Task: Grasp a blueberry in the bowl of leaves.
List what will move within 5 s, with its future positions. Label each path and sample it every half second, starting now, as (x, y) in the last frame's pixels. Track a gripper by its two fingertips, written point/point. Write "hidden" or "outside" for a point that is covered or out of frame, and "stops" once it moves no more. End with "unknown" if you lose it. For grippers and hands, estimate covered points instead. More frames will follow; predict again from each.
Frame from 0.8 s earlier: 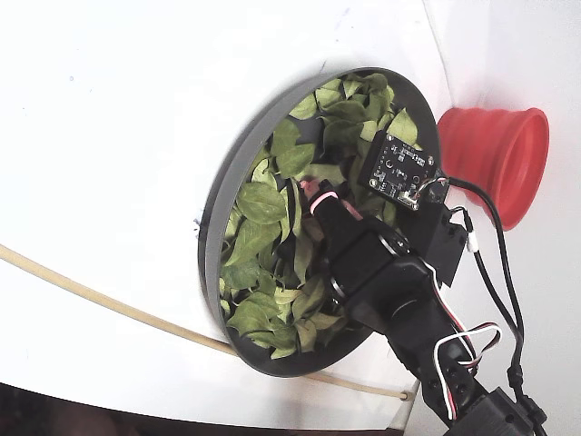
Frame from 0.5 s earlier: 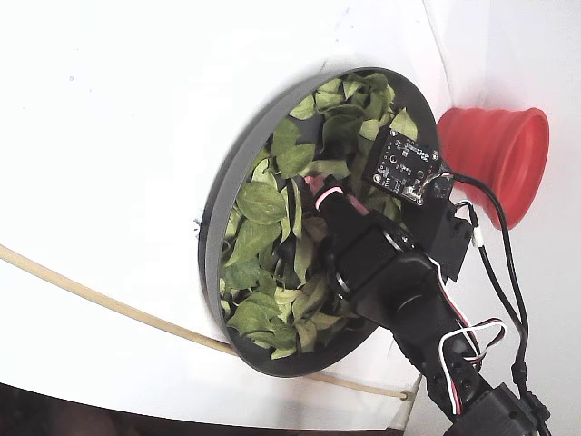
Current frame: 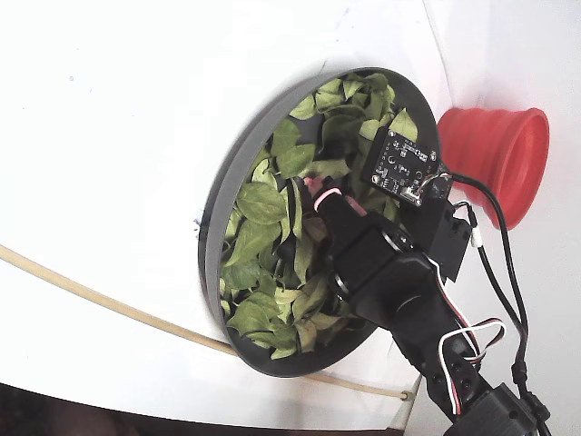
black gripper with pink tips: (306, 181)/(313, 178) (300, 182)/(307, 179) (302, 176)/(310, 173) (307, 167)/(315, 165) (316, 153)/(324, 151) (325, 140)/(333, 138) (326, 132)/(334, 130) (322, 129)/(330, 128) (316, 130)/(323, 128) stops

